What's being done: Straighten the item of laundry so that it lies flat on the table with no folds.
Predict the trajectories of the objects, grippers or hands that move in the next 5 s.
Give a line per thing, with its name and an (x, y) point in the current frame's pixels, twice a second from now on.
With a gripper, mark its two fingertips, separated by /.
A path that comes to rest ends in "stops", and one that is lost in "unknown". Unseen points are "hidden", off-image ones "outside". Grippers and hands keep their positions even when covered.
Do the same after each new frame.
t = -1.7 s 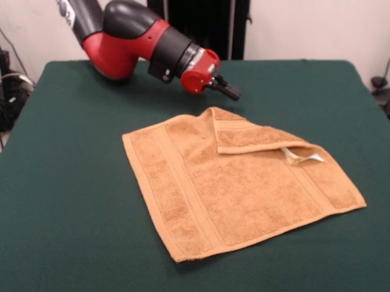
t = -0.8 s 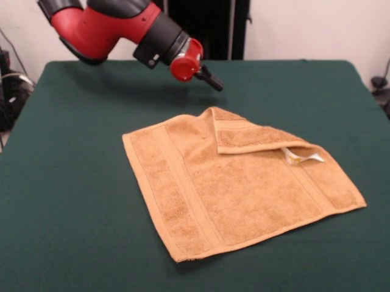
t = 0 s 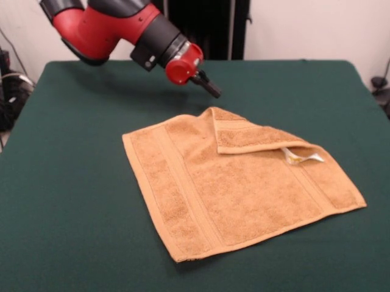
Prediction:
robot gripper: (218, 96)/(220, 92) (216, 105)/(219, 103) (213, 111)/(216, 108) (209, 114)/(212, 112) (211, 116)/(214, 114) (211, 125)/(214, 122) (213, 132)/(215, 129) (213, 135)/(216, 132) stops

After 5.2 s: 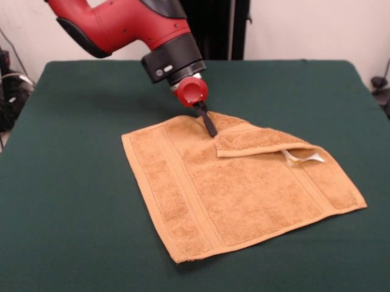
orange towel: (235, 182) (235, 182) (234, 183) (232, 181) (231, 178) (231, 177) (232, 177) (232, 174) stops
robot gripper: (213, 135)/(215, 133) (213, 135)/(215, 133) (211, 136)/(213, 133) (204, 133)/(207, 130) (202, 130)/(205, 127) (203, 129)/(207, 126) (205, 127)/(209, 123) (214, 112)/(217, 107) (219, 102)/(221, 98) (220, 100)/(222, 96) (225, 101)/(227, 97)

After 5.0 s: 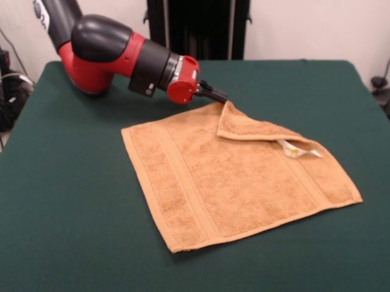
robot gripper: (225, 101)/(227, 97) (229, 102)/(230, 97) (228, 98)/(230, 94) (238, 77)/(239, 74) (246, 66)/(246, 63) (241, 88)/(241, 85) (223, 109)/(224, 106) (215, 117)/(216, 115) (219, 121)/(219, 119) (220, 124)/(221, 122) (219, 125)/(220, 122)

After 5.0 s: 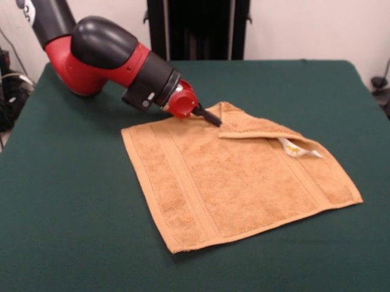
robot gripper: (219, 125)/(220, 122) (213, 120)/(216, 117) (218, 109)/(219, 106) (225, 114)/(226, 111) (229, 116)/(230, 113) (228, 116)/(229, 113) (221, 115)/(222, 113) (208, 109)/(209, 107) (200, 85)/(202, 83) (210, 74)/(214, 71) (216, 85)/(223, 81)

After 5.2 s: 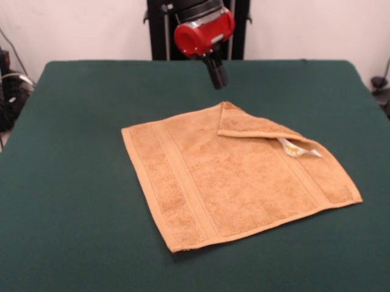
robot gripper: (218, 88)/(225, 84) (209, 100)/(216, 97) (202, 114)/(210, 111) (212, 119)/(220, 118) (236, 122)/(244, 122) (259, 129)/(266, 127) (266, 138)/(273, 135) (270, 140)/(276, 138) (255, 132)/(261, 129) (237, 119)/(245, 116) (217, 117)/(235, 112)

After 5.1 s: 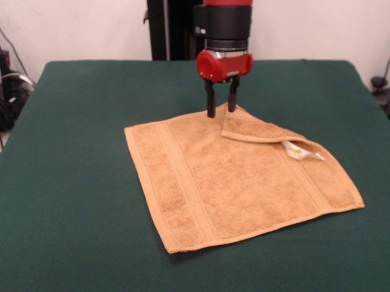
robot gripper: (211, 117)/(232, 111) (212, 116)/(232, 110) (213, 119)/(233, 112) (218, 124)/(237, 116) (222, 129)/(241, 119) (223, 129)/(241, 120) (225, 129)/(241, 120) (230, 128)/(240, 120) (234, 127)/(240, 120) (238, 125)/(244, 118) (253, 119)/(258, 113)

